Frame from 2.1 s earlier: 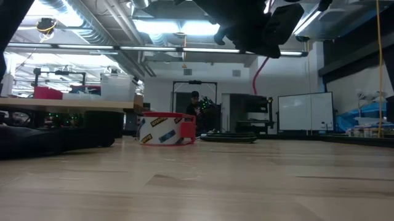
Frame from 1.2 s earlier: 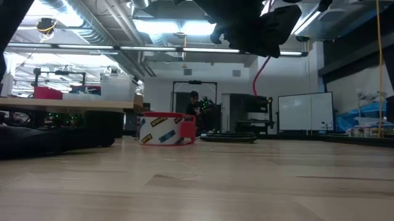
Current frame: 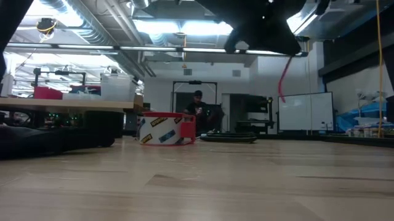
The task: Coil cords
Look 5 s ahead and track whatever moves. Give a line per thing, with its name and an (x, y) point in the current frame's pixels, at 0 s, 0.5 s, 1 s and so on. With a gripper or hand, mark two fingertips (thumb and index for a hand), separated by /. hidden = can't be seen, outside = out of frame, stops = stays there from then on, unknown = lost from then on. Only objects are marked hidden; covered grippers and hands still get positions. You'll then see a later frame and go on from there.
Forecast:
black spool: hidden (262, 21) (260, 26) (258, 31) (258, 33) (260, 34) (261, 33) (261, 40) (262, 47) stops
red cord: (288, 60) (299, 44) (295, 32) (291, 20) (283, 25) (281, 26) (282, 26) (289, 28) (287, 34) (284, 35) (283, 35)
hand on the left: (287, 49)/(297, 52) (310, 42)/(320, 43) (323, 22)/(335, 23) (337, 2)/(350, 3) (333, 0)/(346, 1) (332, 0)/(345, 0) (323, 0)/(335, 0) (308, 0)/(317, 1) (294, 1)/(303, 0) stops
hand on the right: outside (274, 14)/(265, 25) (272, 17)/(263, 28) (270, 21)/(262, 32) (271, 22)/(262, 33) (272, 23)/(263, 34) (273, 22)/(265, 34) (272, 28)/(267, 40) (273, 34)/(269, 47) stops
robot's left gripper: (297, 53)/(297, 52) (323, 43)/(323, 43) outside outside outside outside outside outside outside outside outside
robot's right gripper: outside (262, 2)/(262, 3) (254, 16)/(254, 17) (253, 23)/(253, 23) (254, 24)/(254, 24) (254, 28)/(254, 28) (255, 27)/(255, 28) (255, 32)/(255, 32) stops

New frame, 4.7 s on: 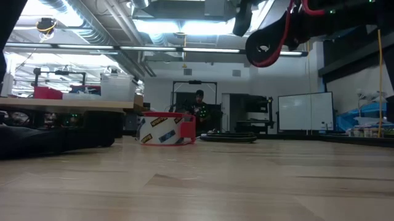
black spool: (263, 47) (265, 45) (262, 34) (264, 39) (264, 42) (262, 43) (261, 47) (261, 48) (266, 32) (271, 14) (273, 3)
red cord: (284, 34) (282, 36) (276, 33) (282, 32) (273, 49) (275, 47) (272, 45) (265, 45) (257, 41) (252, 28) (258, 17)
hand on the left: (294, 0)/(304, 0) (297, 0)/(307, 0) (302, 0)/(312, 0) (299, 0)/(309, 0) (280, 21)/(290, 20) (283, 13)/(293, 12) (274, 10)/(283, 10) (258, 14)/(266, 14) (239, 24)/(247, 24) (233, 28)/(241, 29) (238, 31)/(246, 32)
hand on the right: (274, 34)/(270, 47) (275, 32)/(272, 45) (273, 22)/(268, 34) (275, 26)/(270, 39) (275, 29)/(270, 42) (274, 30)/(269, 43) (274, 33)/(269, 47) (274, 34)/(269, 47) (278, 19)/(271, 34) (283, 6)/(274, 17) (284, 0)/(274, 5)
robot's left gripper: outside outside outside outside (294, 18)/(294, 18) (295, 16)/(295, 16) (297, 11)/(297, 11) (266, 8)/(266, 8) (244, 31)/(244, 31) (235, 39)/(235, 39) (250, 33)/(250, 32)
robot's right gripper: (254, 37)/(254, 37) (254, 34)/(254, 34) (253, 23)/(253, 23) (253, 29)/(253, 29) (253, 30)/(253, 30) (253, 32)/(253, 32) (247, 41)/(248, 41) (249, 39)/(249, 39) (256, 20)/(255, 21) (266, 3)/(266, 3) outside

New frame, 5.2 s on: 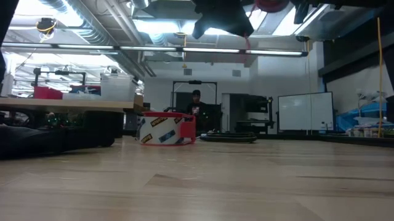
black spool: (272, 1) (272, 1) (271, 1) (271, 2) (268, 8) (263, 18) (259, 30) (255, 44) (251, 58) (257, 67) (262, 66)
red cord: (263, 14) (259, 17) (258, 17) (256, 17) (259, 22) (264, 30) (265, 39) (262, 49) (259, 58) (255, 68) (257, 66)
hand on the left: (243, 33)/(251, 33) (243, 33)/(251, 34) (239, 35)/(247, 37) (235, 38)/(243, 40) (245, 42)/(253, 45) (263, 49)/(271, 51) (271, 48)/(279, 49) (271, 43)/(279, 42) (271, 38)/(278, 35) (261, 44)/(268, 41) (250, 37)/(258, 37)
hand on the right: (283, 0)/(274, 2) (283, 0)/(274, 2) (283, 0)/(274, 4) (283, 0)/(273, 6) (280, 3)/(271, 11) (276, 8)/(267, 20) (272, 18)/(265, 31) (268, 31)/(262, 44) (265, 45)/(260, 57) (270, 52)/(265, 65) (274, 49)/(269, 64)
robot's left gripper: (250, 36)/(252, 34) (249, 37)/(252, 34) (245, 40)/(246, 38) (240, 44)/(241, 43) (253, 65)/(253, 65) (280, 54)/(280, 54) (280, 53)/(280, 53) (285, 49)/(285, 49) (282, 35)/(282, 35) (270, 46)/(270, 46) (260, 36)/(260, 36)
robot's right gripper: outside outside outside outside outside (253, 16)/(253, 17) (244, 29)/(244, 29) (239, 43)/(239, 43) (239, 52)/(239, 52) (242, 60)/(242, 60) (245, 57)/(245, 57)

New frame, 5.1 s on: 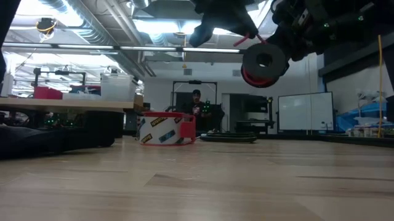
black spool: (263, 65) (266, 43) (267, 18) (266, 7) (266, 5) (266, 3) (267, 3) (270, 10) stops
red cord: (258, 66) (257, 50) (259, 30) (261, 20) (264, 15) (264, 10) (265, 8) (267, 18) stops
hand on the left: (248, 34)/(255, 35) (237, 41)/(244, 42) (242, 36)/(249, 36) (247, 34)/(255, 31) (240, 40)/(247, 35) (220, 48)/(226, 48) (204, 55)/(210, 58) outside outside outside outside
hand on the right: (275, 48)/(269, 64) (279, 30)/(271, 45) (280, 8)/(270, 23) (280, 1)/(269, 14) (279, 0)/(269, 11) (279, 0)/(269, 6) (280, 0)/(270, 5) (284, 2)/(272, 14) stops
robot's left gripper: (255, 37)/(255, 37) (241, 47)/(241, 47) (254, 36)/(254, 36) (252, 38)/(255, 34) (252, 37)/(254, 34) (230, 54)/(231, 54) (205, 59)/(205, 59) outside outside outside outside
robot's right gripper: (246, 57)/(245, 57) (251, 34)/(251, 35) (253, 7)/(253, 7) outside outside outside outside (258, 1)/(258, 1) stops

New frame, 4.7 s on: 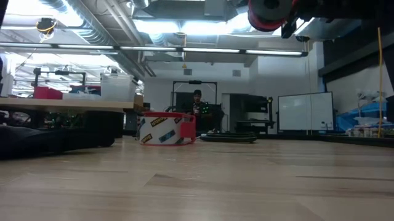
black spool: (270, 10) (270, 9) (269, 8) (267, 5) (262, 2) (259, 2) stops
red cord: (267, 18) (267, 17) (266, 16) (263, 12) (259, 10) (257, 9) stops
hand on the right: (283, 2)/(272, 14) (283, 2)/(272, 14) (283, 1)/(271, 12) (280, 0)/(269, 9) (275, 0)/(264, 6) (272, 0)/(262, 6) stops
robot's right gripper: outside/(258, 0) outside/(258, 0) outside outside outside outside stops

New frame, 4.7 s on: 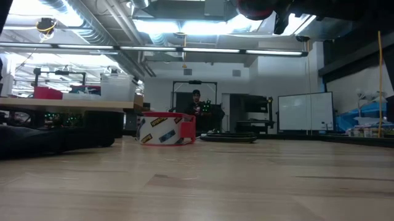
black spool: (257, 1) (257, 1) (257, 1) (258, 3) (258, 11) (257, 20) (257, 26) (257, 28) (257, 30) (258, 29) (261, 20)
red cord: (255, 7) (255, 6) (255, 6) (257, 7) (256, 12) (254, 19) (254, 24) (253, 25) (253, 27) (248, 27) (252, 22)
hand on the right: (271, 0)/(260, 4) (271, 0)/(260, 4) (271, 0)/(260, 4) (272, 0)/(262, 5) (271, 4)/(262, 13) (270, 10)/(262, 22) (270, 15)/(262, 28) (270, 16)/(262, 29) (271, 18)/(263, 31) (271, 18)/(263, 31) (274, 12)/(265, 23)
robot's left gripper: outside outside outside outside outside outside outside outside outside outside (209, 23)/(214, 20)
robot's right gripper: outside outside outside outside outside (247, 11)/(247, 11) (247, 17)/(247, 17) (247, 18)/(247, 18) (247, 22)/(247, 22) (247, 21)/(247, 21) (247, 17)/(247, 17)

